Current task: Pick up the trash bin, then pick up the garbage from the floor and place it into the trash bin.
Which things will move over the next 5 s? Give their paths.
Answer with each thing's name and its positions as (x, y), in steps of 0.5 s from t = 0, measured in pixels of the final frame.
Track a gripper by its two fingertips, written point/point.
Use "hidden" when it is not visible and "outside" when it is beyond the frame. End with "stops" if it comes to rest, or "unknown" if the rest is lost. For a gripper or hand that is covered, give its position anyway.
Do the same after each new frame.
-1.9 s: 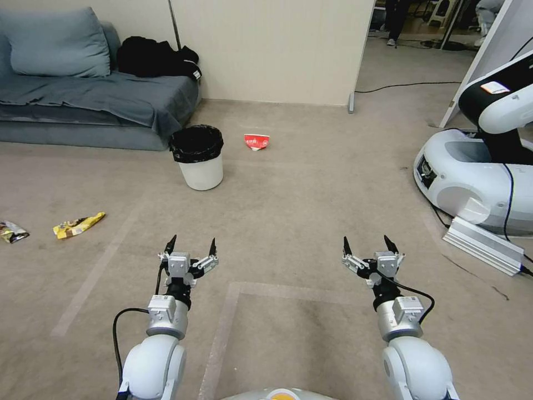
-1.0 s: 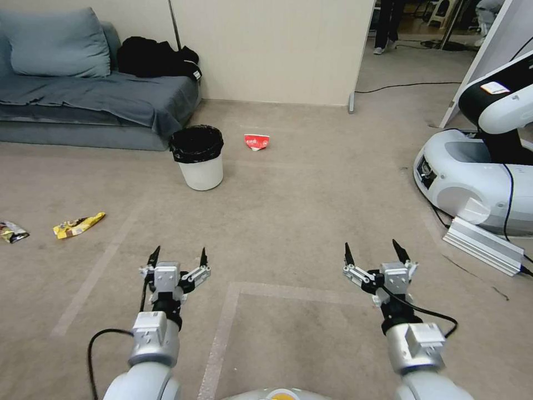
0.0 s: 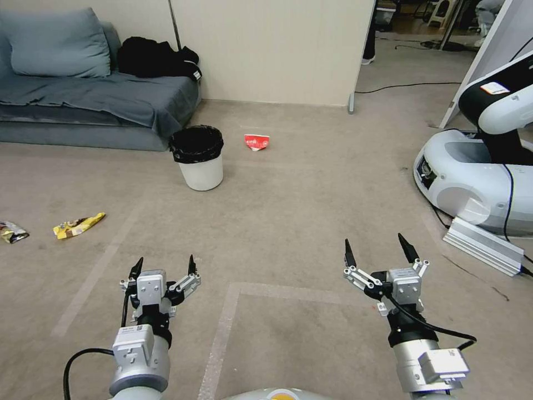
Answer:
white trash bin with black liner: (197, 157) (194, 167) (184, 194) (168, 234) (151, 275) stops
flattened red paper cup: (257, 142) (257, 149) (256, 168) (255, 196) (253, 223) stops
yellow snack wrapper: (78, 226) (68, 241) (40, 284) (8, 336) hidden hidden hidden hidden hidden hidden hidden
robot's left gripper: (142, 260)/(191, 256) (143, 260)/(192, 256) (142, 261)/(190, 256) (139, 261)/(188, 256) (138, 261)/(187, 256) (136, 260)/(186, 254) (81, 272)/(136, 259) (53, 292)/(109, 272) (81, 295)/(128, 276) (77, 298)/(121, 277) (81, 303)/(121, 280)
robot's right gripper: (398, 236)/(347, 242) (395, 237)/(345, 243) (394, 237)/(344, 244) (393, 237)/(343, 245) (391, 236)/(341, 245) (388, 235)/(338, 245) (387, 235)/(337, 245) (386, 235)/(336, 245) (386, 235)/(336, 246) (382, 237)/(333, 249) (379, 238)/(330, 251)

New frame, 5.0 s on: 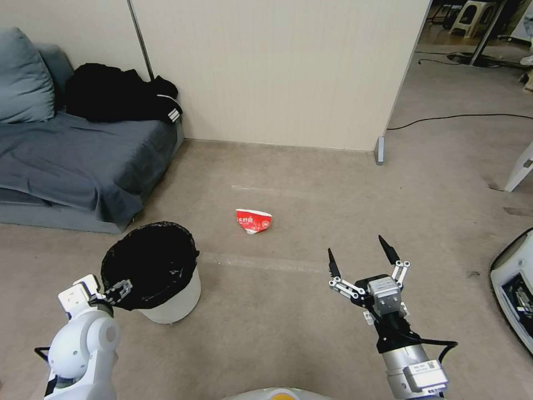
white trash bin with black liner: (152, 273) (156, 272) (162, 272) (167, 273) (172, 271) (177, 272) (182, 277) (184, 278) (187, 279) stops
flattened red paper cup: (253, 221) (254, 221) (255, 221) (254, 221) (253, 221) (254, 221) (257, 220) (277, 220) (299, 220) (301, 223) (303, 236)
yellow snack wrapper: hidden hidden (0, 382) hidden hidden hidden (1, 378) (12, 358) (25, 337) (25, 340) (16, 363)
robot's left gripper: (81, 303)/(121, 280) (113, 296)/(136, 281) (128, 293)/(131, 291) (129, 293)/(130, 292) (117, 265)/(118, 264) (122, 273)/(124, 273) (129, 271)/(130, 271) (129, 273)/(130, 273) (135, 273)/(136, 273) stops
robot's right gripper: (379, 238)/(330, 251) (375, 240)/(327, 253) (378, 239)/(329, 252) (391, 233)/(339, 242) (391, 231)/(339, 239) (384, 231)/(333, 240) stops

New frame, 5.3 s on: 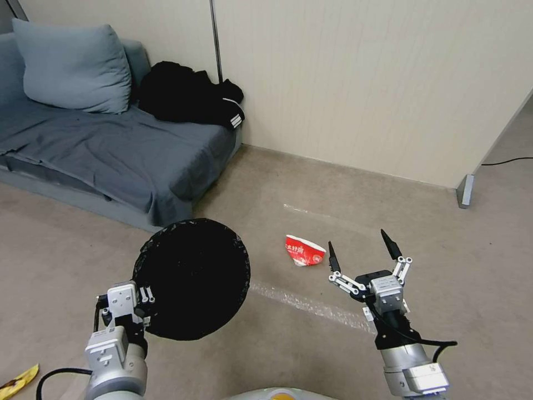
white trash bin with black liner: (192, 279) (192, 279) (192, 282) (192, 284) (190, 286) (190, 287) (190, 287) (191, 288) (193, 289) (194, 288) (198, 289)
flattened red paper cup: (305, 251) (306, 253) (306, 253) (306, 253) (306, 253) (306, 253) (306, 253) (307, 254) (309, 253) (303, 236) (279, 237)
robot's left gripper: (138, 272)/(139, 272) (139, 272)/(141, 272) (145, 275)/(146, 275) (138, 278)/(139, 278) (136, 279)/(137, 279) (134, 280)/(135, 280) (135, 280)/(136, 280) (137, 281)/(138, 281) (138, 282)/(139, 281) (139, 280)/(140, 280) (147, 282)/(148, 282)
robot's right gripper: (381, 232)/(331, 244) (378, 228)/(328, 241) (351, 213)/(315, 229) (310, 228)/(291, 254) (303, 241)/(289, 265) (309, 239)/(294, 259) (316, 246)/(301, 263) (317, 258)/(308, 267) (316, 259)/(316, 259) (314, 250)/(314, 250) (283, 198)/(283, 198)

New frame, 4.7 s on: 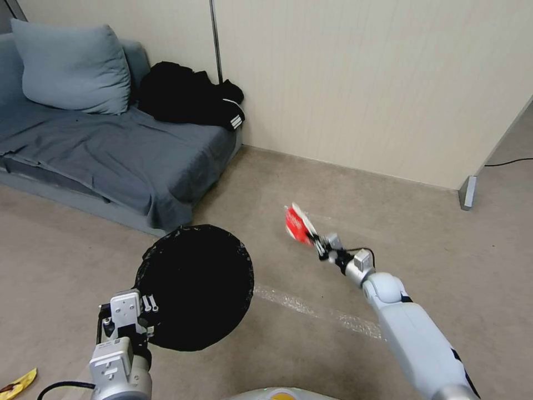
white trash bin with black liner: (194, 288) (200, 290) (207, 292) (209, 293) (208, 293) (205, 292) (202, 289) (200, 287) stops
flattened red paper cup: (300, 225) (265, 245) (231, 266) (212, 280) (203, 289) (196, 294) (194, 292) (192, 291) (190, 290) stops
yellow snack wrapper: (8, 391) (8, 391) (8, 391) (8, 391) (8, 391) (8, 391) (8, 391) (11, 386) (52, 346) (102, 297) (148, 267)
robot's left gripper: (140, 280)/(141, 279) (152, 282)/(153, 282) (159, 283)/(160, 282) (157, 282)/(158, 281) (155, 282)/(156, 282) (154, 282)/(155, 281) (148, 280)/(149, 280) (148, 279)/(149, 279) (145, 279)/(146, 279) stops
robot's right gripper: (308, 235)/(308, 236) (256, 216)/(256, 216) (231, 282)/(231, 282) (230, 285)/(227, 290) (229, 279)/(213, 308) (241, 243)/(213, 291) (336, 206)/(293, 225) (355, 222)/(312, 232) (359, 212)/(316, 221) stops

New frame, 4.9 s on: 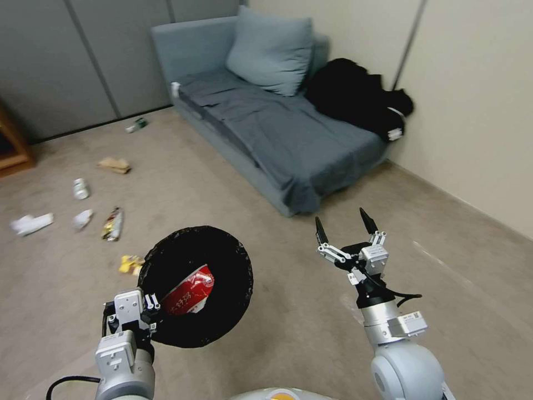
yellow snack wrapper: (148, 267) hidden (244, 233) (289, 231) (292, 232) (292, 237) (292, 249) (294, 287) (296, 305) stops
robot's right gripper: (360, 210)/(318, 219) (363, 205)/(320, 215) (363, 208)/(320, 218) (362, 208)/(319, 218) (363, 206)/(320, 216) (368, 206)/(325, 215) (364, 207)/(321, 218) (358, 209)/(315, 222) (344, 215)/(304, 230) (313, 271)/(285, 292) (306, 304)/(285, 328)

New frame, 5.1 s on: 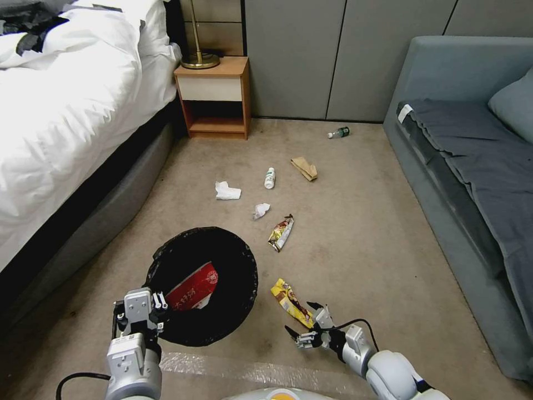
white trash bin with black liner: (202, 287) (201, 288) (200, 289) (201, 288) (202, 289) (207, 292) (217, 296) (218, 296) (219, 297) (216, 297) (208, 294)
flattened red paper cup: (192, 287) (191, 289) (190, 290) (191, 289) (192, 290) (197, 292) (206, 294) (207, 294) (208, 294) (205, 295) (198, 292)
yellow snack wrapper: (296, 305) (296, 305) (296, 305) (295, 303) (289, 267) (242, 238) (212, 289) (212, 295) (212, 300) (208, 303) (201, 301)
robot's left gripper: (150, 277)/(151, 277) (150, 279)/(151, 279) (149, 281)/(150, 280) (149, 280)/(150, 280) (150, 280)/(151, 280) (157, 282)/(158, 282) (167, 283)/(168, 283) (171, 284)/(172, 284) (171, 284)/(172, 284) (167, 286)/(168, 286) (157, 283)/(158, 283)
robot's right gripper: (307, 304)/(286, 327) (302, 294)/(282, 314) (297, 302)/(286, 313) (295, 301)/(295, 301) (291, 265)/(291, 265) (246, 248)/(246, 248) (216, 291)/(216, 291) (222, 279)/(218, 285) (231, 274)/(212, 301) (266, 224)/(227, 257) (315, 234)/(272, 252)

